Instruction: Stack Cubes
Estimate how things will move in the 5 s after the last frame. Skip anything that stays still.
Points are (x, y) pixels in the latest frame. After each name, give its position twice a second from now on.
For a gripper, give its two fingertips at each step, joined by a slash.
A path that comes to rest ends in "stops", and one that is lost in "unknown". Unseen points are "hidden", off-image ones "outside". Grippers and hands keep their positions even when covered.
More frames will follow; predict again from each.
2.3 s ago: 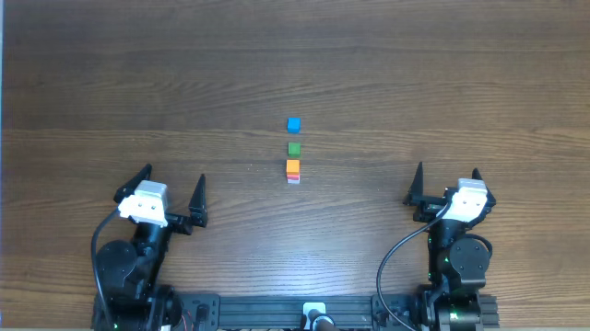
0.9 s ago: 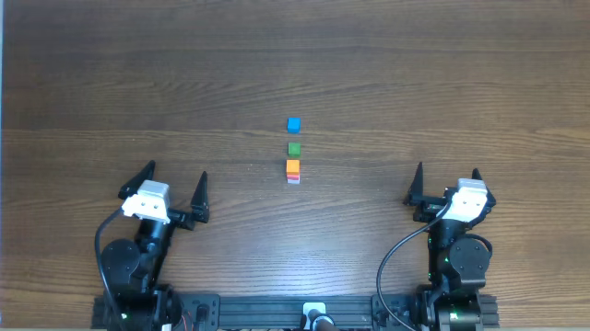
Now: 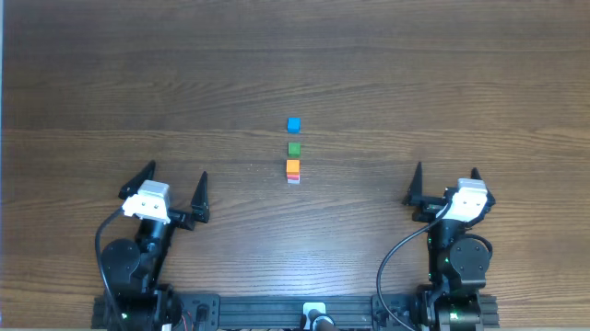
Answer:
robot's right gripper: (421, 164)/(472, 169) (373, 181)/(415, 166) (387, 170)/(439, 148) (329, 110)/(381, 89) (273, 106)/(320, 97) (273, 136)/(315, 133) (276, 147)/(316, 144) (279, 147)/(314, 143) (283, 149)/(312, 146) (287, 149)/(307, 146) (291, 149)/(304, 147)

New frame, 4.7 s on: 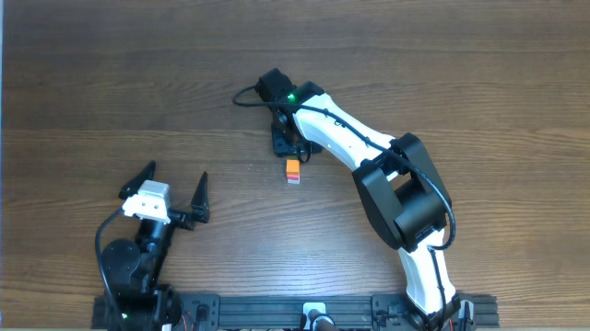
green cube: (294, 150) hidden hidden hidden hidden (301, 137) (297, 151) (293, 158) stops
robot's right gripper: (289, 149)/(307, 147) (291, 149)/(303, 148) (292, 150)/(300, 149) (293, 150)/(300, 150) (292, 141)/(299, 141) (298, 134)/(306, 134) (290, 151)/(299, 150) (289, 158)/(298, 158) stops

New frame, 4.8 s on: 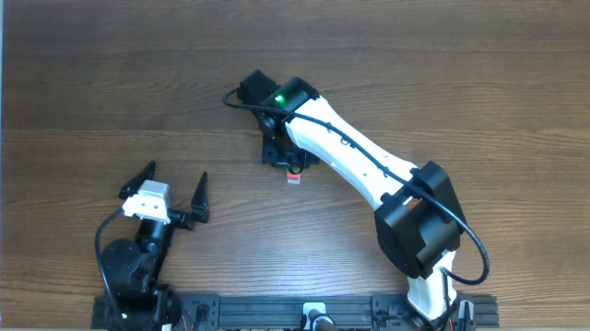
robot's right gripper: (289, 161)/(297, 162) (290, 161)/(298, 161) (290, 160)/(297, 161) (280, 161)/(309, 163) (272, 161)/(316, 162) (280, 116)/(326, 116) (279, 125)/(319, 123) (278, 127)/(314, 124) (284, 130)/(311, 127) (288, 130)/(304, 128) (292, 129)/(300, 129)

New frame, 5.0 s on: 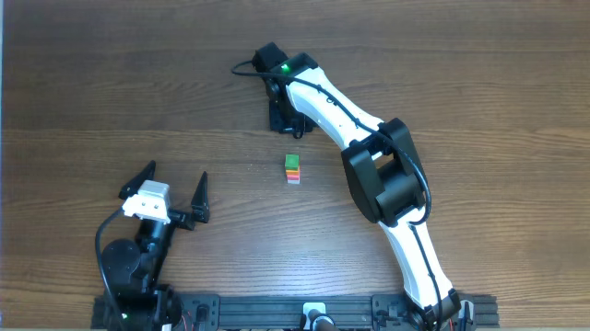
robot's right gripper: (292, 129)/(300, 129) (293, 125)/(299, 124) (299, 118)/(306, 118) (290, 129)/(298, 128) (292, 153)/(299, 152) (286, 158)/(293, 157) stops

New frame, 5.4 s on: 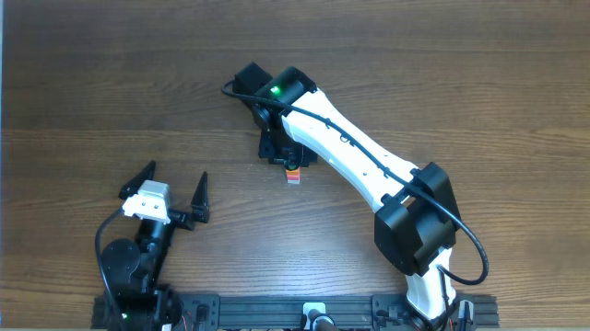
robot's right gripper: (286, 160)/(298, 161) (280, 160)/(304, 162) (268, 146)/(313, 148) (332, 85)/(376, 87) (408, 46)/(461, 49) (417, 115)/(471, 119) (413, 148)/(465, 148) (414, 161)/(468, 159) (407, 163)/(458, 160) (402, 168)/(452, 166) (402, 168)/(452, 166)

